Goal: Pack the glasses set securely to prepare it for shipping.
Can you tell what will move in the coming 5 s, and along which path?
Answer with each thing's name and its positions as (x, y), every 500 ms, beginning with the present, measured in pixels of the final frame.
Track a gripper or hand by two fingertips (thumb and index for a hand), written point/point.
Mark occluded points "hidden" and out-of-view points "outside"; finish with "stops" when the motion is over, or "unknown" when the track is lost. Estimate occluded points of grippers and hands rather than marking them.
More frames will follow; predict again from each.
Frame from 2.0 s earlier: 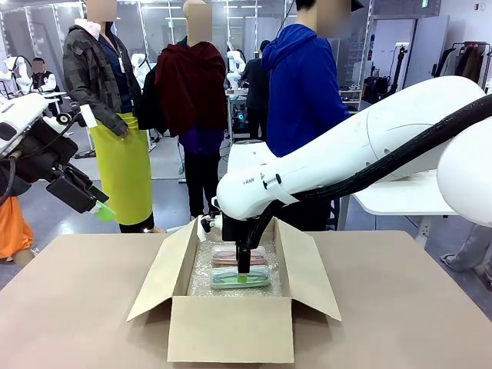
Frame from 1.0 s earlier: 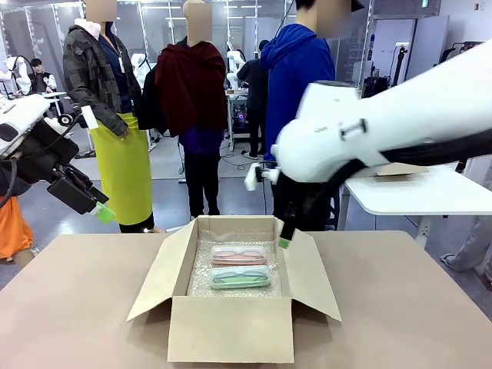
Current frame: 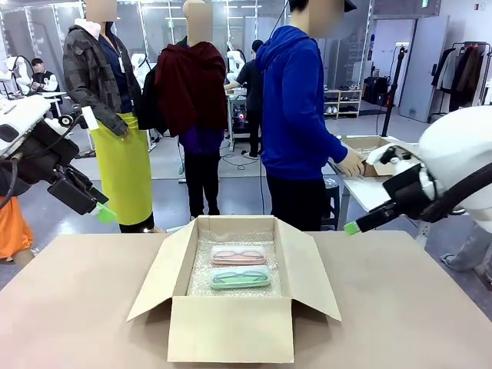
open cardboard box lined with bubble wrap: (375, 157) (372, 156) (370, 154) (370, 153) (370, 152) stops
hand on the left: (365, 158)/(364, 171) (365, 158)/(368, 168) (359, 158)/(359, 168) (357, 158)/(357, 168) (357, 158)/(356, 168) stops
robot's left gripper: (111, 219)/(106, 203) (111, 219)/(106, 203) (109, 210)/(102, 209) (100, 225)/(95, 245) (110, 258)/(105, 279) (107, 252)/(103, 273) (119, 257)/(114, 277) (127, 274)/(123, 295) (134, 277)/(131, 300) (145, 280)/(141, 304) (153, 278)/(149, 295)

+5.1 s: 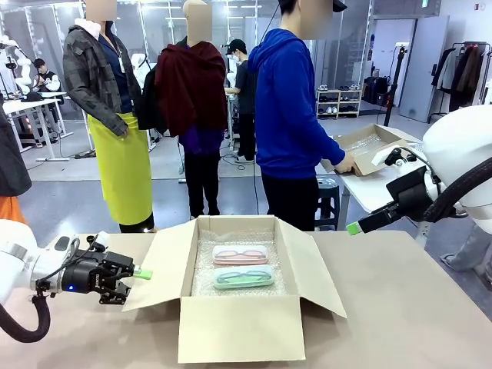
open cardboard box lined with bubble wrap: (237, 284) (236, 284) (236, 284) (235, 284) (191, 287) (135, 291) (85, 293) (65, 292) stops
green glasses case: (244, 278) (244, 278) (244, 278) (242, 278) (205, 280) (150, 286) (94, 292) (70, 292) stops
pink glasses case: (240, 255) (240, 255) (240, 255) (239, 255) (207, 257) (161, 262) (116, 268) (95, 267) stops
open cardboard box lined with bubble wrap: (367, 149) (367, 149) (367, 149) (367, 148) (366, 148) (364, 149) (354, 150) (318, 148) (265, 145) (244, 178) (242, 223)
hand on the left: (353, 157)/(354, 168) (353, 157)/(354, 168) (352, 157)/(354, 168) (351, 157)/(356, 170) (350, 157)/(354, 171) (344, 156)/(346, 169) (322, 153)/(322, 166) (279, 152)/(275, 163) (224, 151)/(211, 161) (185, 157)/(170, 171) (200, 175)/(187, 184)
hand on the right: outside outside outside outside outside (336, 138)/(340, 142) (327, 140)/(331, 144) (318, 141)/(323, 148) (318, 145)/(324, 158) (302, 165)/(309, 175) (294, 200)/(302, 206)
robot's left gripper: (151, 277)/(148, 294) (152, 281)/(152, 286) (153, 281)/(152, 283) (152, 281)/(151, 283) (105, 276)/(105, 277) (39, 279)/(39, 281) outside outside outside outside outside

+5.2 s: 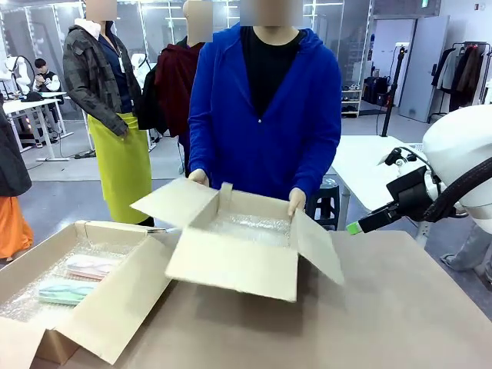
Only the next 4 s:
open cardboard box lined with bubble wrap: (241, 241) (234, 275) (230, 288) stops
hand on the left: (205, 183)/(194, 189) (192, 207)/(187, 207) (187, 218)/(182, 220) (193, 220)/(187, 225) (218, 220)/(211, 227) (248, 219)/(241, 227) (315, 207)/(310, 214) (327, 210)/(318, 216) (324, 214)/(311, 220)
hand on the right: (291, 214)/(299, 218) (279, 226)/(288, 228) (282, 225)/(290, 227) (298, 200)/(303, 203) (309, 191)/(311, 196) (316, 187)/(317, 192) outside outside outside
robot's left gripper: outside outside outside outside (22, 155)/(57, 151) (63, 197)/(83, 176) (83, 201)/(89, 183) (80, 203)/(86, 184) (80, 203)/(86, 184)

